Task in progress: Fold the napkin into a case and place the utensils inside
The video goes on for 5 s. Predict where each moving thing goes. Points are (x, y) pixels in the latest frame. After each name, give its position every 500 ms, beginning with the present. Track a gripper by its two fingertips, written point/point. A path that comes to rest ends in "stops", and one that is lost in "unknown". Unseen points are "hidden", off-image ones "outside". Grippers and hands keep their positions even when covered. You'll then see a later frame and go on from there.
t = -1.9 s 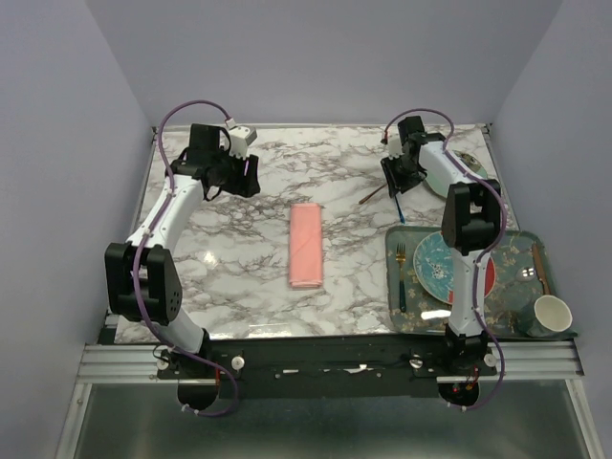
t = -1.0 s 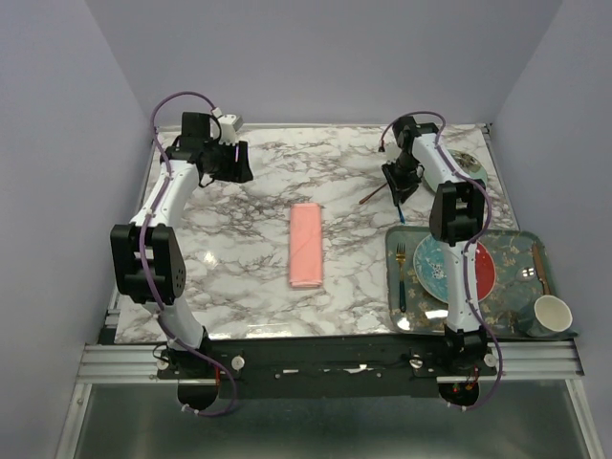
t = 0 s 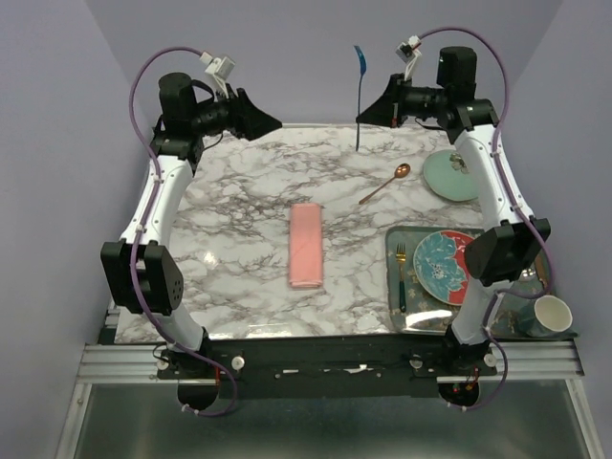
blue fork: (360, 98) (343, 116) (327, 135) (320, 146) (318, 151) (306, 151) (290, 199) (294, 207) (296, 220) (295, 230) (293, 239)
robot's left gripper: (270, 116)/(281, 121) (311, 118)/(314, 120) (317, 125)/(318, 126) (320, 131)/(320, 133) (321, 133)/(321, 133) (307, 137)/(307, 137) (292, 186)/(292, 186) (295, 194)/(295, 194) (297, 211)/(297, 211) (295, 225)/(295, 225) (294, 236)/(294, 236)
robot's right gripper: (357, 121)/(357, 121) (326, 153)/(326, 153) (327, 159)/(327, 159) (324, 167)/(324, 167) (323, 173)/(323, 173) (339, 166)/(350, 160) (350, 188)/(367, 179) (354, 193)/(371, 184) (356, 196)/(373, 186) (356, 199)/(374, 190) (358, 210)/(376, 201)

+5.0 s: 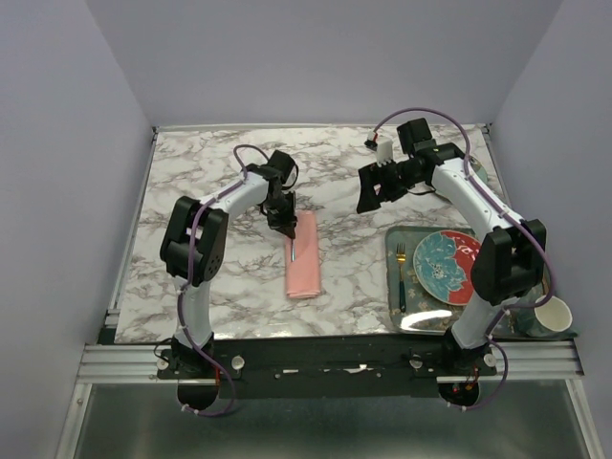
blue fork: (293, 239) (293, 245) (292, 251) stops
copper spoon: hidden hidden hidden (385, 184) (385, 184) (385, 184) (385, 184) (385, 184) (383, 186) (370, 160) (343, 177)
robot's left gripper: (294, 236)/(294, 236) (295, 242)/(295, 242) (290, 248)/(295, 247) (258, 172)/(273, 169) (231, 176)/(246, 171) (229, 178)/(243, 173) (225, 181)/(237, 174) (232, 179)/(244, 172) (230, 179)/(243, 172) (233, 170)/(246, 164) (293, 152)/(306, 149)
robot's right gripper: (358, 210)/(376, 201) (359, 210)/(376, 202) (358, 211)/(376, 203) (376, 180)/(400, 179) (380, 176)/(404, 177) (376, 174)/(399, 177) (377, 174)/(397, 178) (380, 182)/(394, 185) (382, 185)/(382, 185) (369, 160)/(369, 160) (338, 179)/(338, 179)

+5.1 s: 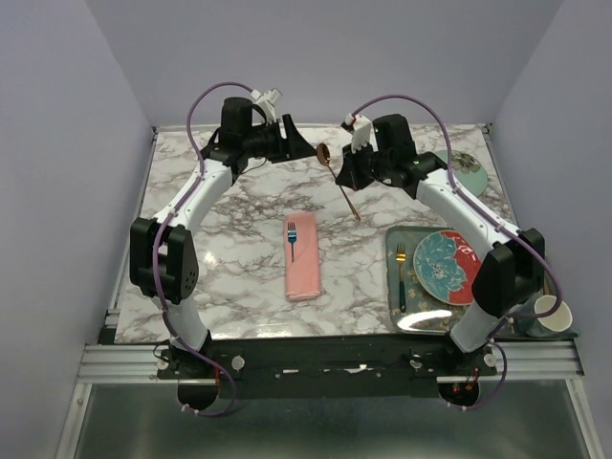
copper spoon: (338, 181) (332, 189) (319, 199) (297, 211) (296, 214) (297, 222) (300, 238) (301, 247) (302, 248) (301, 243) (301, 254)
robot's left gripper: (302, 153)/(314, 150) (313, 156)/(313, 156) (296, 164)/(296, 164) (292, 180)/(292, 180) (294, 181)/(294, 181) (296, 194)/(296, 194) (300, 214)/(300, 214) (302, 221)/(302, 221) (303, 222)/(304, 223) (305, 202)/(306, 204) (303, 224)/(303, 224)
robot's right gripper: (336, 181)/(336, 181) (332, 184)/(332, 184) (334, 187)/(351, 176) (345, 194)/(361, 189) stops

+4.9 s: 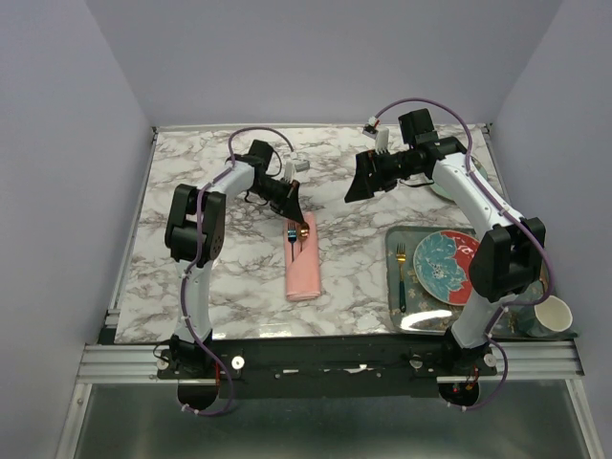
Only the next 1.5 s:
robot's left gripper: (303, 221)/(303, 221) (302, 226)/(303, 226) (299, 208)/(308, 213) (222, 139)/(248, 148)
robot's right gripper: (346, 199)/(362, 193) (346, 200)/(362, 193) (346, 200)/(362, 193) (378, 180)/(398, 172)

